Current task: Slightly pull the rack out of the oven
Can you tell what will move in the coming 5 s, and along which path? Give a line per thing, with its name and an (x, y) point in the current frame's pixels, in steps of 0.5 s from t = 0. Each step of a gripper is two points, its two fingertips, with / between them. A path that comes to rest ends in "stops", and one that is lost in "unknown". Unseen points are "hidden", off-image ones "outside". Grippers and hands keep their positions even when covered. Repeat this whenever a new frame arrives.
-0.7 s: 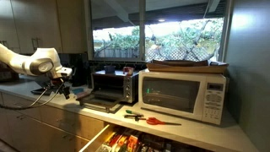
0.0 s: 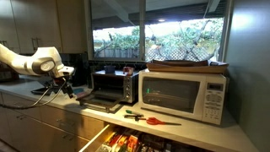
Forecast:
gripper: (72, 97)/(66, 93) (94, 94)/(90, 90) (88, 96)/(82, 93) (84, 93)/(76, 94) (91, 90)/(84, 90) (99, 90)/(92, 89) (104, 81)/(96, 81) (108, 78)/(100, 77) (107, 82)/(99, 80) (111, 82)/(104, 81) (113, 85)/(106, 85)

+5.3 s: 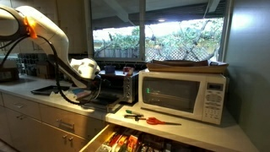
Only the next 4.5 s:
gripper: (111, 86)/(104, 86) (114, 84)/(107, 84) (115, 84)/(108, 84) (116, 84)/(109, 84) (117, 86)/(110, 85) (114, 88)/(107, 88) (110, 90)/(103, 90) (108, 91)/(100, 92) (110, 85)/(103, 85) (106, 85)/(98, 85)

